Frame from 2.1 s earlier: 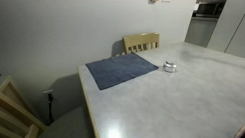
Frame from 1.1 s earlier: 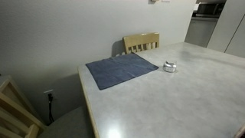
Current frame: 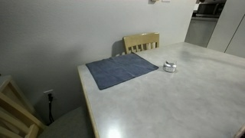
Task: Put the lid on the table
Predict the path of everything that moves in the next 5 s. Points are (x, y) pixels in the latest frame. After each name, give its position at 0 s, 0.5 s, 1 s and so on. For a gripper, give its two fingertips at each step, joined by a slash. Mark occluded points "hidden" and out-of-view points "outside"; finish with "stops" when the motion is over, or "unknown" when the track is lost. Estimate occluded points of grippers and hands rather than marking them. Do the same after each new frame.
gripper: outside/(202, 1) (204, 20)/(192, 21) (202, 22)/(190, 23) (192, 35)/(182, 37) (190, 37)/(181, 40) (181, 40)/(172, 42) (178, 49)/(169, 49) (180, 53)/(170, 54) (179, 57)/(169, 58) (177, 60)/(166, 61) (178, 60)/(167, 62)

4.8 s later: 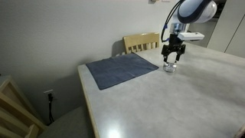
small round silver lid: (171, 62) (171, 62) (171, 62) (172, 62) (172, 62) (172, 60) (172, 56) (178, 50) (187, 47) (191, 49) (189, 52)
gripper: (177, 60)/(166, 62) (179, 60)/(168, 62) (179, 62)/(168, 64) (177, 62)/(168, 64) (176, 62)/(168, 64) (175, 62)/(167, 65) (174, 58)/(166, 61) (183, 48)/(174, 50) (191, 48)/(182, 48) (198, 50)/(189, 49) (193, 56)/(184, 56)

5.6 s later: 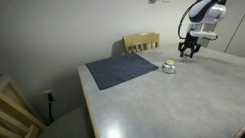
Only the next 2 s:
small round silver lid: (186, 56) (185, 57) (184, 60) stops
gripper: (190, 58)/(182, 57) (189, 59)/(181, 59) (189, 61)/(180, 61) (188, 60)/(177, 60) (185, 58)/(174, 57)

